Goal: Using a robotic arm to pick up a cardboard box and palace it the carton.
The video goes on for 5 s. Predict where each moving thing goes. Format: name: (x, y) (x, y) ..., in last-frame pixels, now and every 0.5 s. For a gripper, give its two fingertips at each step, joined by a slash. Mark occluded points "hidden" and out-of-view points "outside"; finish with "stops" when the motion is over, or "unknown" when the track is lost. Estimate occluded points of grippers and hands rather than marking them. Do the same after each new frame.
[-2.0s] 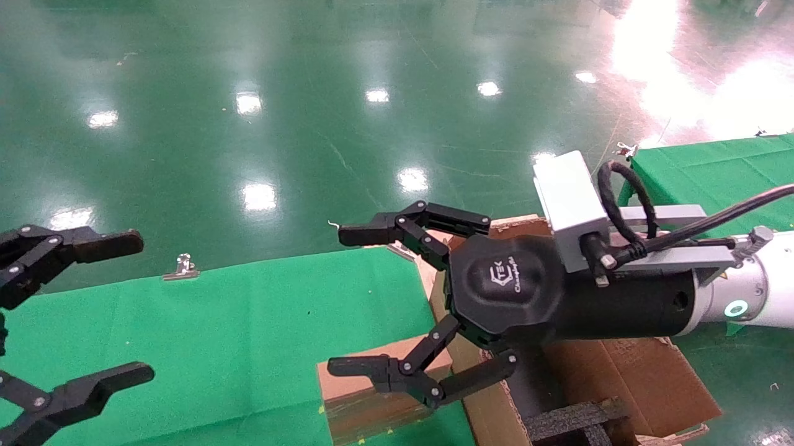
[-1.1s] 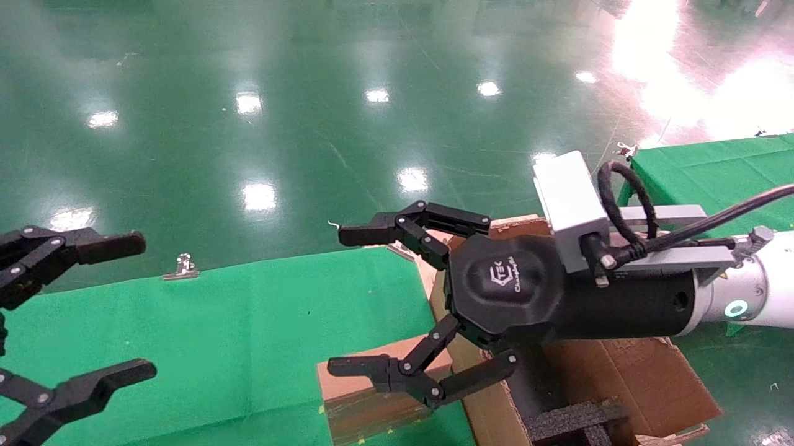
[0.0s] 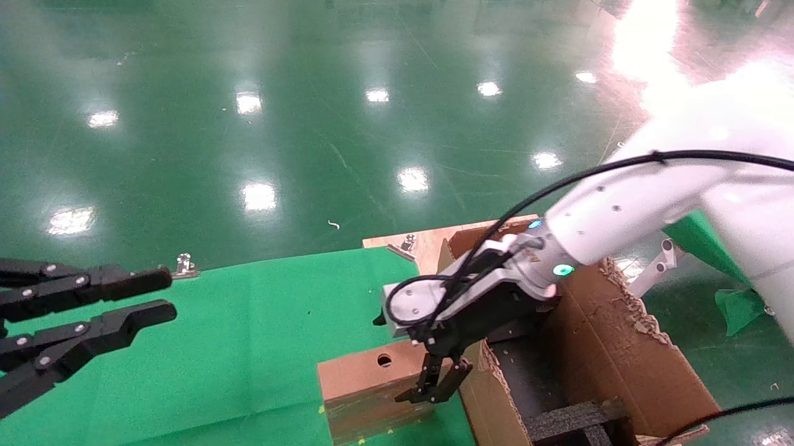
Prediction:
small brown cardboard box: (383, 390) (383, 390) (383, 390) (383, 390) (385, 394) (371, 286) (419, 217) (529, 233) (601, 280) (593, 285) (593, 289)
robot's left gripper: (72, 338)/(69, 302) (73, 323)/(73, 315) (73, 328)/(71, 310) (66, 353)/(62, 291) (49, 383)/(44, 274) (39, 396)/(34, 268) stops
robot's right gripper: (398, 393)/(380, 334) (415, 393)/(391, 340) (417, 392)/(393, 342) (411, 389)/(392, 350) (400, 375)/(391, 355) (392, 276)/(386, 259) (441, 204)/(437, 187) (571, 225)/(570, 208) (619, 281)/(618, 264) (612, 283)/(615, 269) (611, 289)/(620, 280)

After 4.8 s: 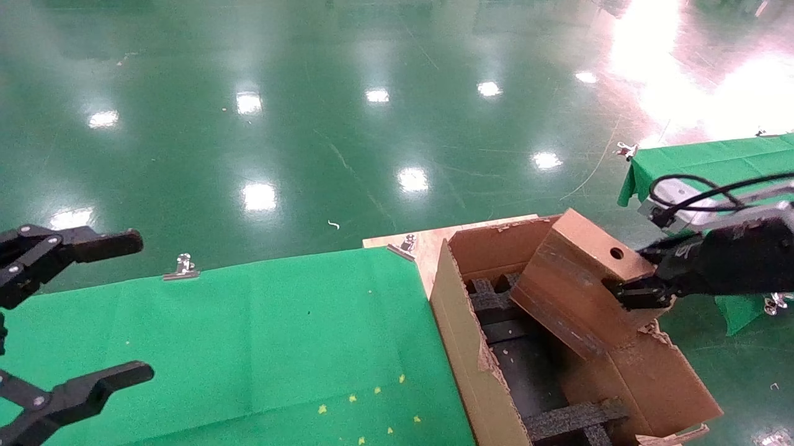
small brown cardboard box: (589, 284) (598, 297) (605, 310) (612, 323) (604, 329) (597, 329) (594, 330) (591, 332) (588, 337) (583, 346) (581, 352)
robot's right gripper: (611, 285)/(619, 275) (613, 289)/(623, 282) (624, 299)/(635, 293) (620, 313)/(631, 309) (611, 318)/(620, 314) (601, 315)/(610, 311) (596, 297)/(604, 292) (592, 308)/(600, 304) (583, 329)/(591, 325) (577, 349)/(584, 345) (576, 357)/(582, 353)

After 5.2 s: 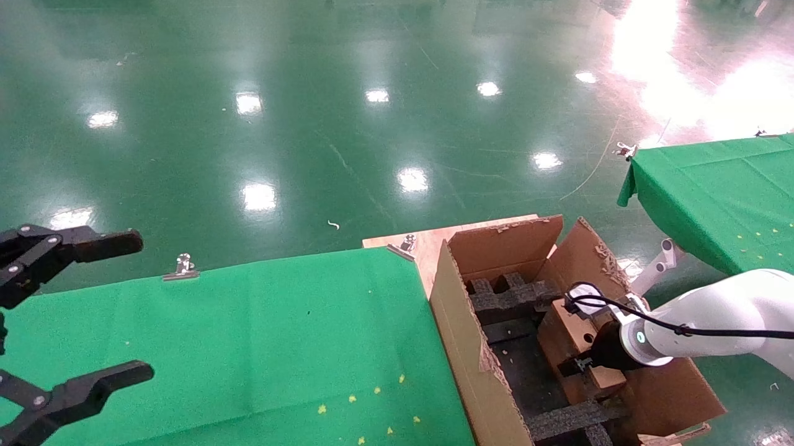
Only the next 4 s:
small brown cardboard box: (581, 353) (578, 350) (575, 351) (564, 361) stops
robot's right gripper: (575, 357)/(582, 353) (570, 347)/(582, 341) (563, 324)/(588, 310) (511, 258)/(545, 239) (429, 230)/(465, 211) (414, 237)/(449, 216) (374, 266)/(404, 233) (342, 296)/(366, 244) (329, 325)/(344, 248)

